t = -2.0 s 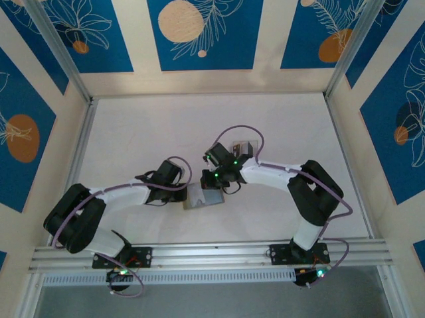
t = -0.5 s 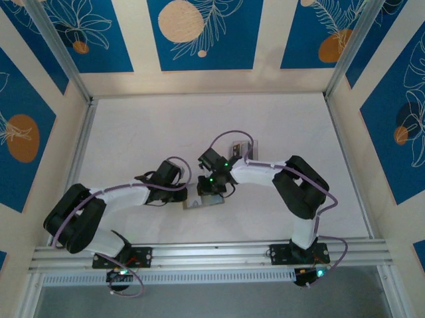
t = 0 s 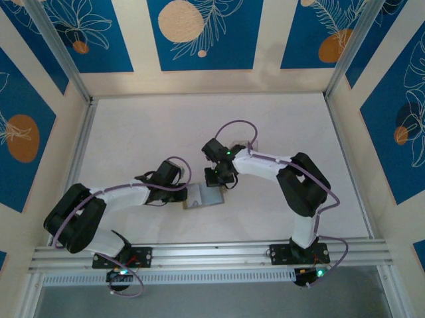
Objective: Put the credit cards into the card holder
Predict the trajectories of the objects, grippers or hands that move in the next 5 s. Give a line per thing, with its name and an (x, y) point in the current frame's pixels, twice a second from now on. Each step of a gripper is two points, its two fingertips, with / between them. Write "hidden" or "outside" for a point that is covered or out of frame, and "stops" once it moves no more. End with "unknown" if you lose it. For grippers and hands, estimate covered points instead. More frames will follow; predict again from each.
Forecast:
robot's left gripper: (185, 195)/(186, 195) (185, 195)/(186, 195) (184, 195)/(189, 195) (179, 194)/(187, 194) (179, 194)/(186, 194) (179, 197)/(186, 197) (179, 197)/(186, 197) (179, 197)/(186, 197) (179, 197)/(186, 197) (173, 196)/(182, 196) (176, 191)/(183, 191)
robot's right gripper: (212, 184)/(212, 184) (206, 189)/(206, 189) (194, 189)/(196, 189) (190, 189)/(194, 190) (211, 184)/(214, 184) (211, 192)/(212, 191) (203, 193)/(206, 193) (206, 192)/(211, 192) (200, 193)/(208, 192) (188, 192)/(195, 191) (192, 187)/(199, 187)

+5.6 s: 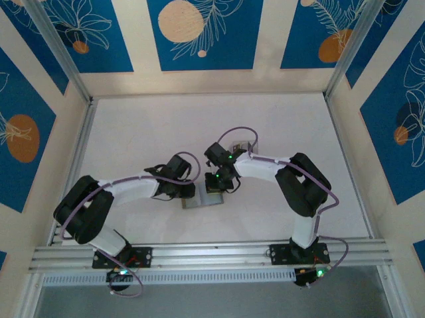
black credit card: (250, 152) (250, 152) (250, 152) (250, 152) (251, 151) (247, 150) (222, 166) (203, 180) (202, 180) (203, 181) (203, 183)
robot's right gripper: (210, 191)/(211, 191) (212, 191)/(213, 191) (220, 160)/(226, 160) (245, 151)/(252, 151) (251, 152)/(252, 152) (251, 144)/(252, 144) (220, 175)/(220, 175) (204, 180)/(204, 180) (204, 179)/(204, 179) (204, 180)/(204, 180) (205, 183)/(205, 183)

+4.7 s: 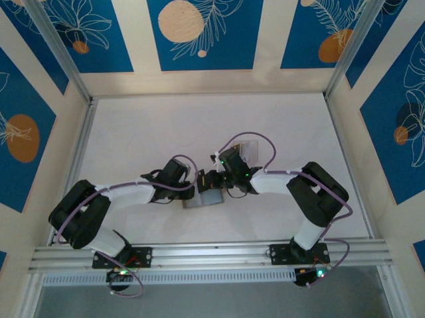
black credit card: (203, 181) (204, 184) (203, 188) (201, 189) (201, 191) (200, 192) (200, 194) (201, 197) (203, 199) (201, 199) (198, 198)
robot's left gripper: (188, 192)/(192, 193) (188, 192)/(192, 193) (188, 193)/(192, 193) (182, 196)/(186, 196) (182, 197)/(185, 197) (182, 197)/(184, 197) (182, 197)/(185, 197) (183, 197)/(185, 197) stops
robot's right gripper: (204, 181)/(204, 181) (205, 184)/(206, 184) (205, 188)/(205, 188) (204, 190)/(205, 190) (203, 189)/(203, 189) (203, 188)/(203, 189) (203, 195)/(203, 196) (203, 198)/(204, 198) (205, 200)/(205, 200) (208, 202)/(208, 202) (204, 201)/(205, 201)

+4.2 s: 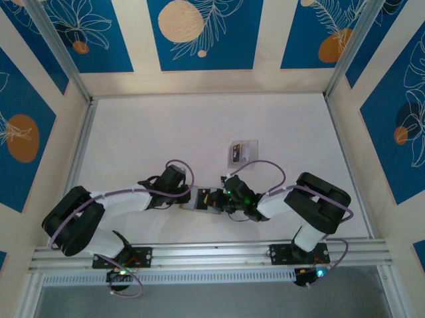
card holder wallet with clear sleeves: (202, 199) (201, 199) (200, 199) (199, 199) (200, 198) (201, 197) (200, 197) (197, 197) stops
black credit card: (203, 199) (200, 199) (196, 198) (193, 197) (193, 197) (194, 196) (193, 196) (189, 197) (188, 197) stops
robot's left gripper: (185, 196)/(188, 196) (186, 196)/(188, 196) (186, 196)/(188, 196) (184, 195)/(187, 195) (184, 195)/(187, 195) (185, 195)/(188, 195) (185, 195)/(188, 195) (177, 201)/(183, 201) (172, 206)/(174, 206) stops
robot's right gripper: (206, 201)/(207, 201) (209, 202)/(209, 202) (203, 201)/(203, 201) (196, 199)/(196, 199) (202, 207)/(209, 207) (205, 201)/(206, 201) (203, 201)/(204, 201) (199, 200)/(199, 200) (199, 200)/(199, 200) (194, 199)/(195, 199) (194, 197)/(197, 196)

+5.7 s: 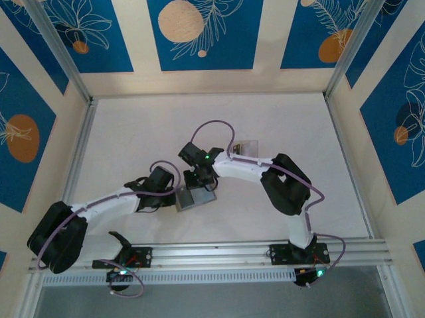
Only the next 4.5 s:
robot's right gripper: (193, 185)/(193, 185) (190, 188)/(191, 188) (189, 188)/(190, 188) (196, 180)/(197, 180) (197, 189)/(203, 188) (197, 191)/(202, 191) (196, 190)/(200, 190) (202, 187)/(202, 187) (198, 188)/(198, 188) (186, 193)/(192, 193)

